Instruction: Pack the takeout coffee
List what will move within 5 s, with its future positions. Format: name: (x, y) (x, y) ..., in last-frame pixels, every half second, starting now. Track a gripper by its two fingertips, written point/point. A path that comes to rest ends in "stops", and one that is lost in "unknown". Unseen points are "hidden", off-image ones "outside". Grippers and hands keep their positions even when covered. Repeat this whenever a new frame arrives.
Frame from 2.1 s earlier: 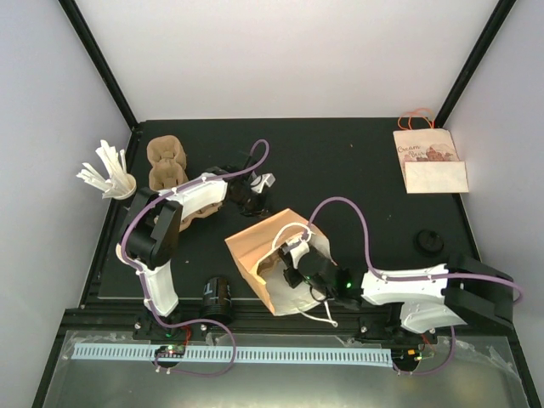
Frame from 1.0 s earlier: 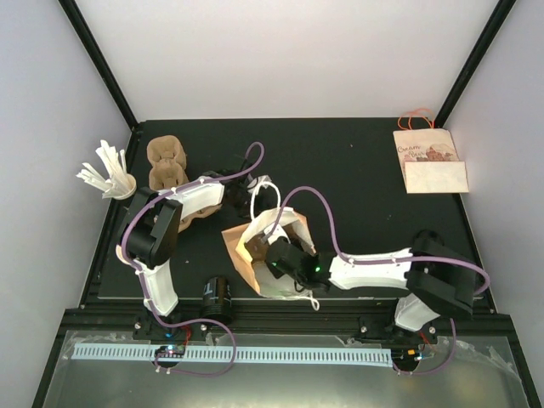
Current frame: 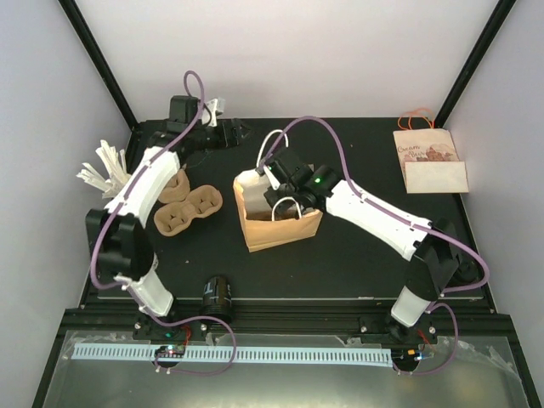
brown paper bag with white handles: (277, 209) (276, 205) (276, 204) (276, 203) (273, 176) (247, 154) (245, 154) stops
black paper cup: (218, 298) (219, 298) (221, 298) (219, 298) (218, 298) (218, 298) (218, 297) (218, 297) (219, 297) (220, 292) (221, 285)
left gripper: (252, 136)/(252, 128) (241, 162)/(241, 154) (247, 162)/(249, 155) (260, 157)/(262, 152) (260, 137)/(261, 133) (234, 117)/(234, 112) (218, 157)/(219, 144) (202, 197)/(205, 176) (189, 225)/(193, 200) (185, 229)/(190, 203) (183, 229)/(187, 204)
right gripper: (269, 203)/(276, 197) (281, 186)/(284, 177) (318, 173)/(309, 152) (345, 198)/(336, 177) (345, 212)/(335, 192) (328, 230)/(320, 213) (293, 257)/(288, 238) (258, 284)/(257, 263) (225, 311)/(227, 287) (216, 310)/(218, 288) (213, 299)/(214, 281)

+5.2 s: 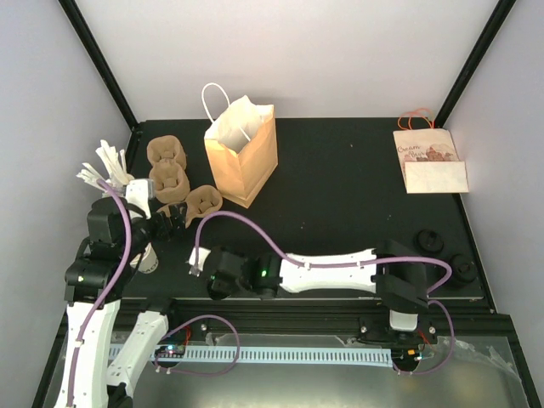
black paper cup: (221, 282) (219, 278) (215, 274) (214, 278) (235, 266) (244, 251) (237, 237) (227, 217) stops
left gripper: (182, 229)/(186, 204) (183, 229)/(187, 204) (183, 229)/(188, 203) (184, 229)/(188, 203) (187, 229)/(191, 204) (188, 229)/(191, 204) (189, 227)/(190, 203) (185, 224)/(185, 201) (170, 220)/(164, 199) (161, 223)/(156, 206) (159, 229)/(160, 215)
right gripper: (212, 294)/(212, 278) (212, 289)/(215, 274) (212, 287)/(218, 272) (207, 291)/(213, 276) (228, 269)/(237, 265) (238, 246)/(249, 249) (232, 230)/(242, 234) (229, 212)/(236, 214) (255, 214)/(249, 201) (272, 218)/(259, 197) (276, 222)/(262, 199)

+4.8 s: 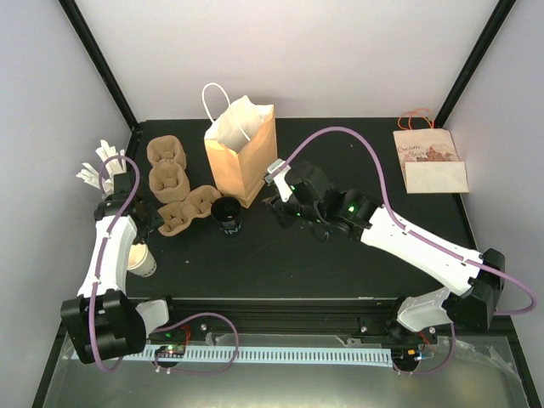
white paper cup: (140, 260) (140, 260) (140, 260) (141, 259) (147, 237) (176, 191) (209, 175) (234, 190) (259, 204) (275, 213) (286, 219)
white paper cup: (138, 258) (138, 258) (138, 258) (138, 257) (143, 237) (168, 192) (198, 177) (224, 189) (250, 202) (235, 194) (215, 192)
left gripper: (159, 229)/(160, 216) (153, 236)/(158, 220) (143, 249)/(154, 234) (139, 254)/(148, 246) (143, 234)/(151, 226) (161, 198)/(169, 190) (188, 187)/(194, 181) (214, 198)/(219, 192) (241, 209)/(244, 203) (225, 205)/(228, 200) (207, 206)/(213, 201)
right gripper: (277, 223)/(264, 201) (276, 222)/(262, 200) (279, 223)/(264, 201) (281, 224)/(266, 200) (272, 231)/(255, 210) (260, 234)/(260, 202) (259, 230)/(272, 191) (263, 229)/(274, 193) (266, 228)/(275, 194) (279, 231)/(290, 205) (288, 236)/(303, 215)

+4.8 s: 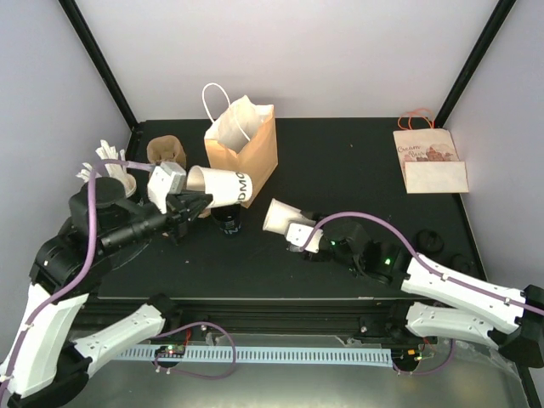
white paper cup: (286, 219) (286, 218) (286, 216) (286, 214) (282, 218) (278, 222) (275, 226) (271, 220) (297, 228) (299, 233) (300, 235)
white paper cup: (219, 186) (207, 204) (196, 222) (184, 239) stops
left gripper: (208, 201)/(212, 196) (204, 214)/(213, 209) (199, 226)/(214, 222) (195, 238)/(214, 234) (216, 230)/(230, 226) (238, 222)/(247, 217) (258, 214)/(262, 210) (254, 213)/(259, 208) (283, 227)/(289, 219) (289, 233)/(296, 223) (294, 238)/(304, 219)
right gripper: (289, 235)/(303, 213) (288, 236)/(303, 218) (286, 236)/(303, 222) (285, 236)/(303, 227) (283, 242)/(301, 231) (282, 247)/(300, 235) (279, 254)/(299, 239) (312, 240)/(306, 212) (371, 203)/(382, 183) (405, 223)/(409, 204) (422, 237)/(418, 217)

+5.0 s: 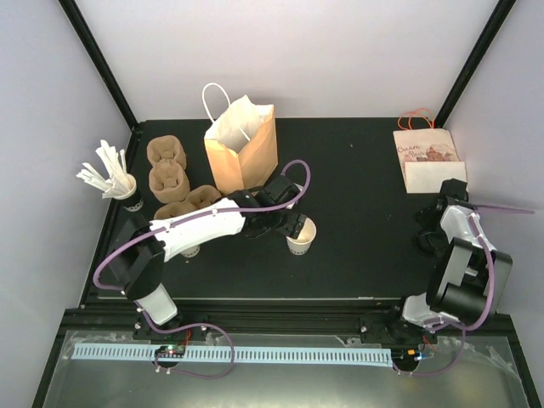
black plastic cup lid: (428, 242) (428, 242) (428, 242) (378, 231) (328, 219) (307, 224) (300, 229) stops
left gripper: (294, 239)/(305, 218) (290, 231)/(301, 207) (287, 230)/(299, 206) (279, 231)/(288, 208) (271, 233)/(276, 211) (270, 236)/(274, 214) (271, 239)/(275, 217) (273, 239)/(276, 219) stops
right gripper: (422, 237)/(417, 217) (420, 239)/(413, 219) (422, 240)/(416, 221) (373, 236)/(368, 215) (324, 231)/(319, 210) (305, 238)/(298, 216) (299, 242)/(291, 222) (298, 243)/(290, 223) (298, 244)/(289, 223) stops

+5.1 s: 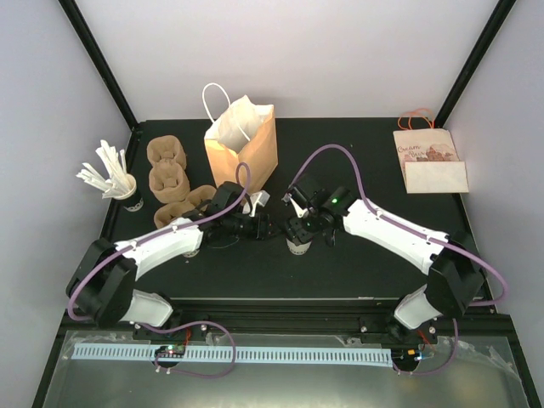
left gripper: (277, 239)/(280, 218) (280, 239)/(282, 219) (284, 239)/(286, 220) (283, 235)/(286, 218) (282, 230)/(285, 216) (285, 228)/(288, 217) (291, 228)/(293, 220) (293, 227)/(295, 220) (294, 226)/(296, 220) (294, 222)/(297, 215) (292, 217)/(294, 208)
right gripper: (294, 242)/(285, 223) (293, 244)/(284, 224) (295, 246)/(286, 225) (305, 241)/(299, 223) (318, 236)/(314, 219) (324, 233)/(322, 218) stops

